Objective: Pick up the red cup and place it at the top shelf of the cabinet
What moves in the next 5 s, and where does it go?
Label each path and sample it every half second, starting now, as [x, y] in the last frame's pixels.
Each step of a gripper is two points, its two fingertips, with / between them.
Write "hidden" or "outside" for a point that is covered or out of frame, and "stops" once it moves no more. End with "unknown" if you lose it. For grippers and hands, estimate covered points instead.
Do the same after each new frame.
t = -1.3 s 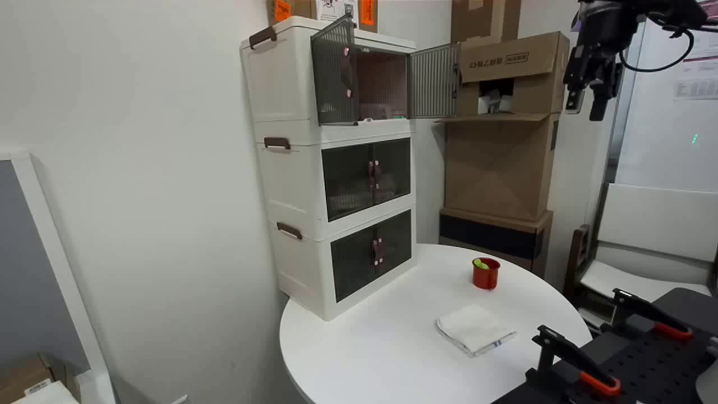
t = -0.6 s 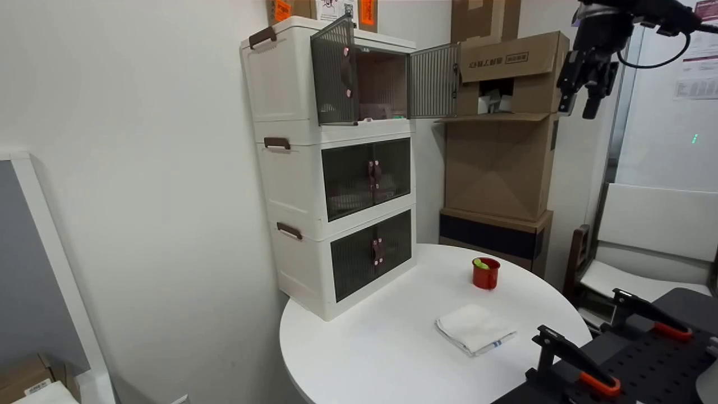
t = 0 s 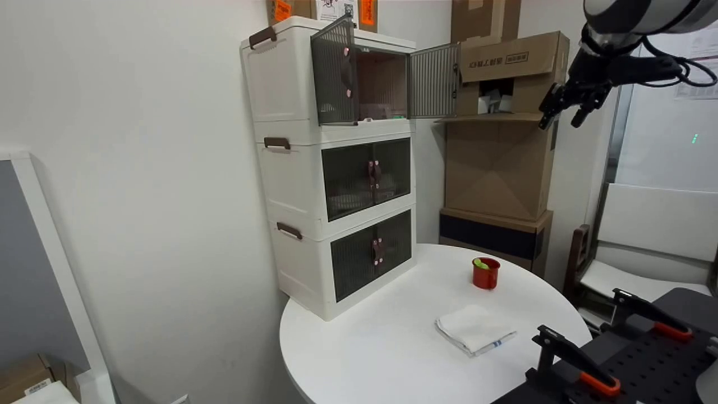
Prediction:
red cup: [486, 273] [486, 273] [486, 273] [486, 273] [486, 273] [486, 273] [486, 273] [485, 272] [483, 270] [474, 258] [453, 228]
gripper: [572, 125]/[542, 130] [577, 177]/[545, 181] [559, 214]/[527, 216] [537, 240]/[508, 241] [522, 259]/[495, 260] [516, 268]/[490, 268] [510, 273]/[487, 274] [502, 278]/[487, 279] [495, 279]/[491, 280] [487, 268]/[483, 268] [471, 239]/[467, 239]

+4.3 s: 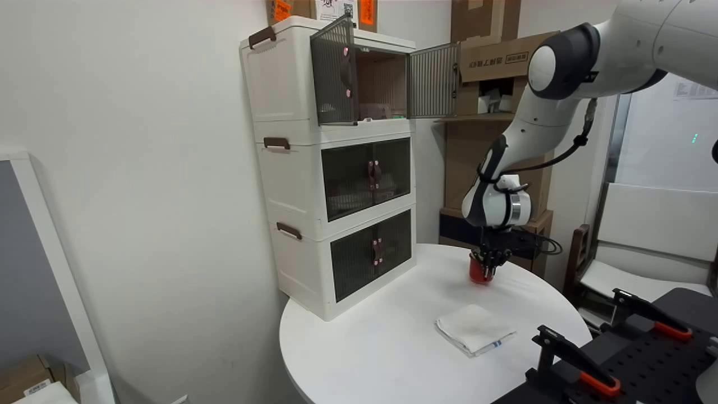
red cup: [481, 268] [460, 238] [438, 208] [408, 157] [389, 123] [382, 106] [374, 103] [365, 104] [360, 107] stops
gripper: [490, 276]/[486, 276] [478, 249]/[474, 249] [454, 218]/[451, 218] [419, 163]/[415, 163] [404, 125]/[400, 125] [390, 114]/[386, 112] [381, 113]/[378, 111] [374, 119]/[371, 117] [376, 121]/[365, 116] [385, 115]/[362, 106] [403, 98]/[379, 87]

